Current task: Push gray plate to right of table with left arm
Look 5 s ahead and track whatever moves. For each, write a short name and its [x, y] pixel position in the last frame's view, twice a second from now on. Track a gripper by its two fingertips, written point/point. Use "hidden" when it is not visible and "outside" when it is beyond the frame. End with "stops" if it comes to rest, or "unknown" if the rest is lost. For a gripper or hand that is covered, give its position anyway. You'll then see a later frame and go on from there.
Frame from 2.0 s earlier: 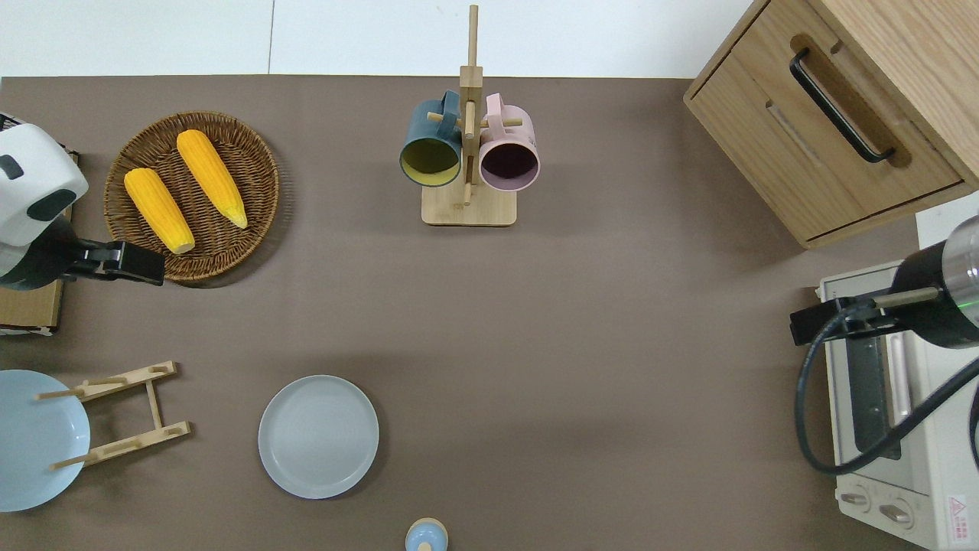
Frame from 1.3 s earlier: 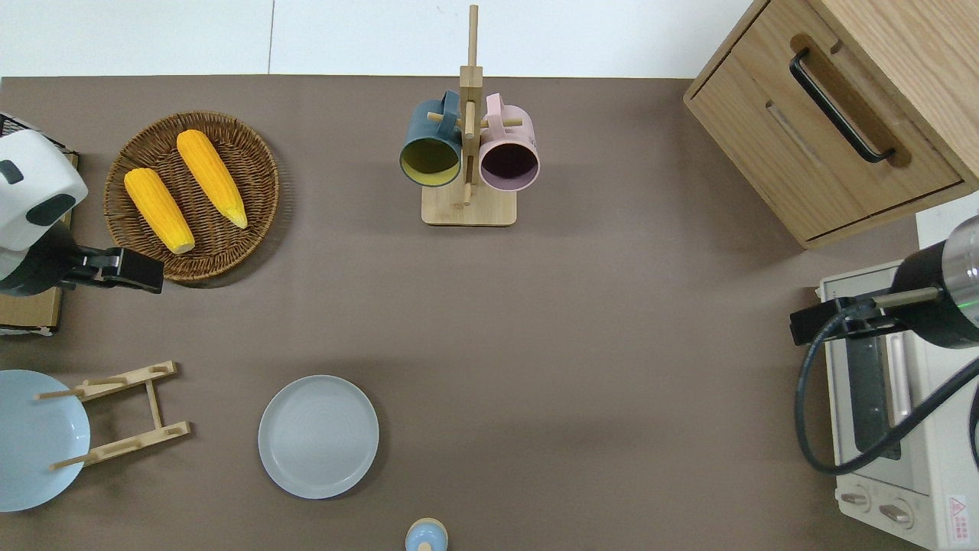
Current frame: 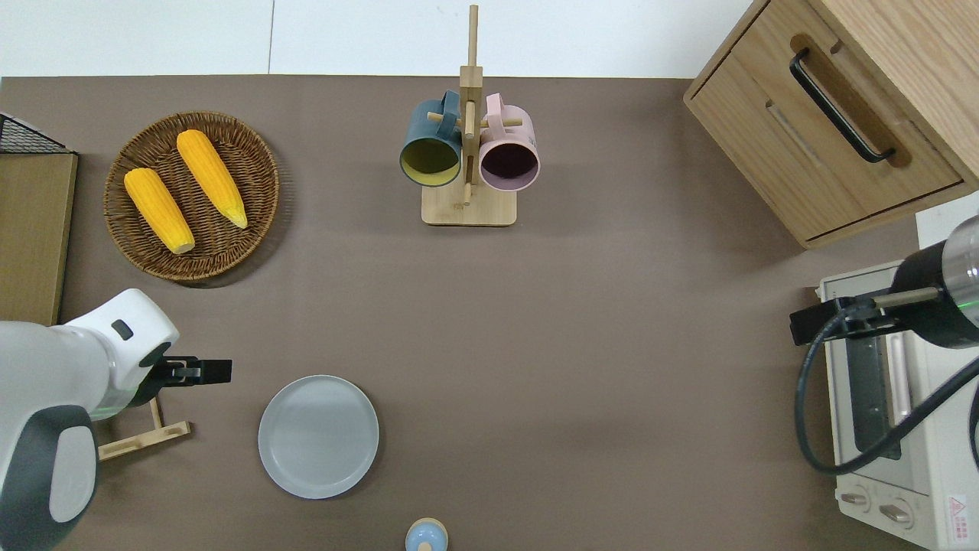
gray plate: [318, 436] [318, 436] [318, 436] [318, 436] [318, 436] [317, 432] [312, 412] [329, 404] [345, 396] [387, 389] [461, 396]
robot's left gripper: [222, 370]/[155, 371] [258, 393]/[198, 392] [272, 407]/[214, 406] [283, 408]/[229, 405] [285, 409]/[239, 407] [266, 405]/[262, 405] [265, 405]/[264, 405] [274, 403]/[273, 403] [307, 394]/[307, 394] [357, 396]/[356, 396] [416, 403]/[415, 403]

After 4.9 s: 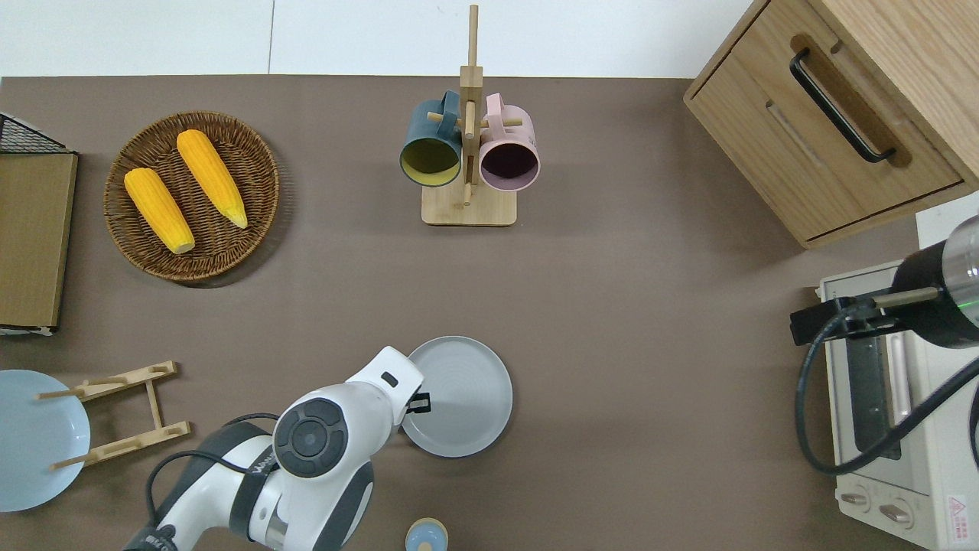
gray plate: [454, 396] [503, 396] [554, 394] [589, 391] [601, 389] stops
robot's left gripper: [407, 402]/[406, 403] [468, 405]/[467, 405] [506, 407]/[506, 408] [533, 401]/[533, 401] [547, 399]/[546, 399] [548, 398]/[545, 399] [561, 392]/[528, 400] [565, 387]/[512, 399] [541, 373]/[487, 380] [495, 362]/[439, 365] [413, 357]/[353, 354]

